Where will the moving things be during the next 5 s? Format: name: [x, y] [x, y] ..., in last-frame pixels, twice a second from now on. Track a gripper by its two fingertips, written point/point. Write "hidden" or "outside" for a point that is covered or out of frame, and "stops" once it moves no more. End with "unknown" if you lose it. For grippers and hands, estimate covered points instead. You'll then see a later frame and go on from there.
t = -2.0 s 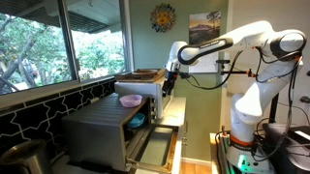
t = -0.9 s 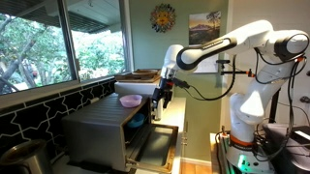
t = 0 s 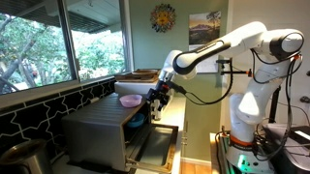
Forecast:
blue bowl: [135, 120] [135, 120] [135, 120] [136, 120] [139, 118] [144, 117] [156, 115] [166, 103] [154, 95] [143, 89] [135, 92]
gripper: [158, 111]/[148, 108] [154, 118]/[143, 112] [153, 122]/[142, 115] [153, 126]/[143, 119] [148, 123]/[144, 121] [147, 118]/[147, 118] [163, 118]/[162, 118] [173, 102]/[173, 102] [165, 91]/[165, 91] [148, 91]/[147, 91] [142, 92]/[142, 92]

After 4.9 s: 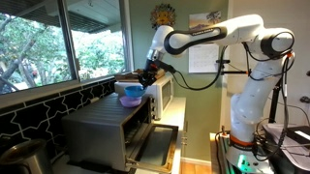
blue bowl: [135, 91] [131, 99] [131, 99] [130, 99] stops
gripper: [143, 92]/[142, 92] [140, 93]/[138, 93] [144, 92]/[135, 91] [142, 94]/[134, 92] [137, 93]/[136, 93] [136, 91]/[136, 91] [136, 92]/[135, 92] [139, 93]/[135, 92] [140, 94]/[135, 92] [136, 91]/[135, 91] [136, 92]/[136, 92]

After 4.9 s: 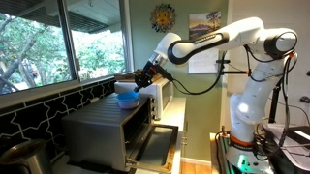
blue bowl: [127, 98] [129, 100] [129, 101] [129, 100] [130, 99] [135, 101] [136, 102] [137, 99] [138, 96] [138, 93] [133, 96]
pink bowl: [128, 102] [129, 102] [129, 102] [129, 103] [130, 103] [135, 103] [136, 103] [137, 101] [138, 99] [138, 95] [133, 98]
gripper: [136, 92]/[135, 92] [138, 94]/[136, 94] [141, 97]/[134, 94] [138, 97]/[136, 97] [138, 97]/[138, 97] [145, 95]/[141, 95] [147, 100]/[138, 100] [142, 99]/[140, 99] [144, 90]/[144, 91] [143, 85]/[143, 85] [139, 88]/[138, 88]

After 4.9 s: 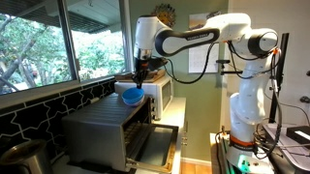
blue bowl: [133, 96] [132, 98] [130, 99] [130, 98] [133, 96] [140, 89] [139, 88] [137, 90] hidden hidden hidden
pink bowl: [133, 98] [132, 99] [130, 100] [130, 99] [133, 97] [140, 90] [139, 89] [137, 91] hidden hidden hidden
gripper: [139, 87]/[139, 87] [139, 90]/[135, 91] [142, 92]/[133, 94] [140, 97]/[136, 98] [141, 92]/[140, 92] [147, 81]/[147, 82] [143, 80]/[143, 80] [138, 78]/[137, 79] [136, 81]/[135, 82] [134, 81]/[134, 82] [135, 81]/[134, 84]

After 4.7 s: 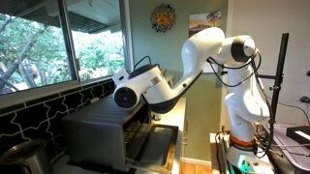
gripper: [135, 81]/[134, 82] [135, 82]/[134, 87] [135, 82]/[134, 94] [132, 83]/[131, 89] [129, 86]/[127, 98] [130, 88]/[128, 103] [133, 90]/[129, 105] [135, 84]/[127, 94] [136, 86]/[127, 95] [137, 88]/[125, 92] [139, 93]/[125, 94]

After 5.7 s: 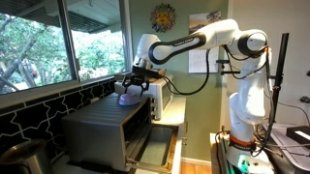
blue bowl: [129, 100] [133, 100] [136, 100] [139, 100] stops
pink bowl: [129, 100] [133, 99] [136, 99] [139, 99] stops
gripper: [140, 96]/[126, 93] [146, 96]/[132, 94] [151, 94]/[137, 94] [149, 93]/[135, 90] [149, 92]/[137, 85] [149, 96]/[140, 87] [151, 101]/[143, 93] [149, 100]/[142, 90] [149, 100]/[142, 89] [149, 103]/[142, 91] [147, 106]/[141, 93]

